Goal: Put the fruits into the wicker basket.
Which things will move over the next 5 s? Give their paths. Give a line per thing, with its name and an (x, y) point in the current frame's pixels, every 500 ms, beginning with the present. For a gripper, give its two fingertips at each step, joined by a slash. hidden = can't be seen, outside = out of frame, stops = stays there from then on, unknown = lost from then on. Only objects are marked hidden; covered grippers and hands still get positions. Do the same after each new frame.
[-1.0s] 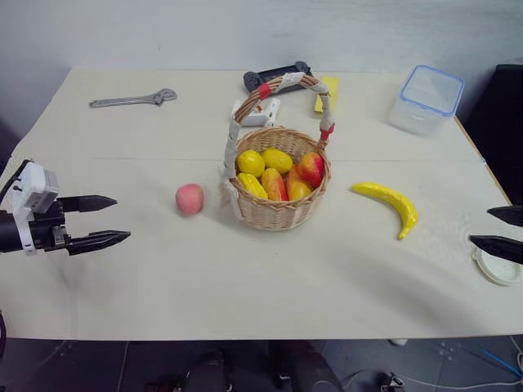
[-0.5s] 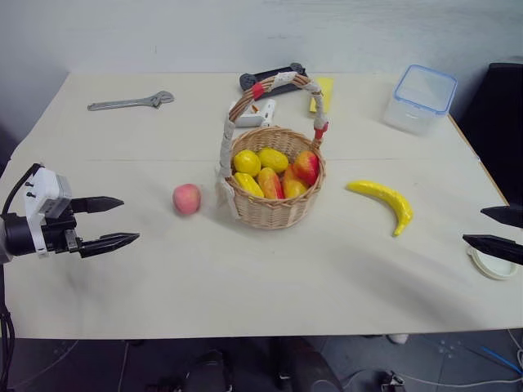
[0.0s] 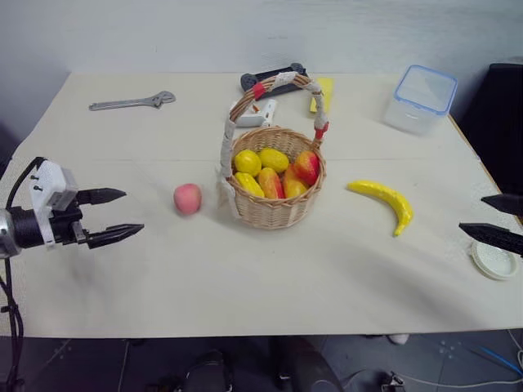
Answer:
pink peach: (189, 198) (189, 198) (193, 194) (196, 147) (264, 131) (265, 146) (265, 160) (263, 164) stops
yellow banana: (388, 200) (390, 200) (392, 200) (403, 204) (400, 203) (396, 201) (392, 199) (388, 197) (385, 196) (388, 196) (370, 186)
wicker basket with handle: (273, 165) (275, 164) (278, 164) (291, 165) (287, 165) (273, 168) (259, 171) (253, 171) stops
left gripper: (127, 194)/(145, 225) (180, 168)/(203, 191) (194, 185)/(208, 203) (202, 140)/(215, 158) (266, 127)/(278, 147) (230, 125)/(241, 154) (194, 123)/(205, 160) (211, 153)/(206, 205) (229, 157)/(226, 212) (228, 152)/(229, 206) (219, 144)/(223, 195)
right gripper: (480, 199)/(458, 225) (370, 167)/(363, 224) (362, 157)/(350, 212) (373, 160)/(355, 209) (382, 167)/(357, 207) (424, 190)/(394, 220) (466, 213)/(431, 233) (475, 214)/(440, 227) (430, 200)/(403, 209) (396, 193)/(382, 201) (381, 184)/(369, 192)

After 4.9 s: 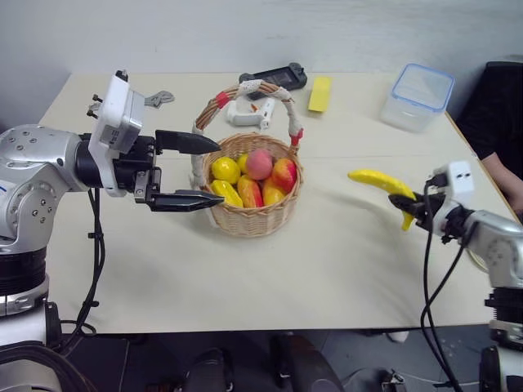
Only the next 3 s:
pink peach: (260, 164) (260, 164) (259, 161) (252, 161) (251, 160) (272, 150) (374, 164)
yellow banana: (390, 190) (290, 167) (254, 182) (245, 179) (247, 175) (258, 156) (355, 164)
wicker basket with handle: (249, 171) (250, 171) (247, 169) (241, 169) (240, 166) (260, 148) (367, 157)
left gripper: (221, 148)/(226, 198) (208, 129)/(215, 180) (210, 134)/(217, 186) (212, 131)/(220, 183) (212, 127)/(221, 178) (214, 124)/(221, 177) (220, 128)/(226, 179)
right gripper: (400, 189)/(388, 197) (305, 161)/(292, 174) (270, 150)/(249, 177) (291, 132)/(265, 153) (296, 122)/(273, 134) (313, 116)/(302, 122) (425, 136)/(415, 141)

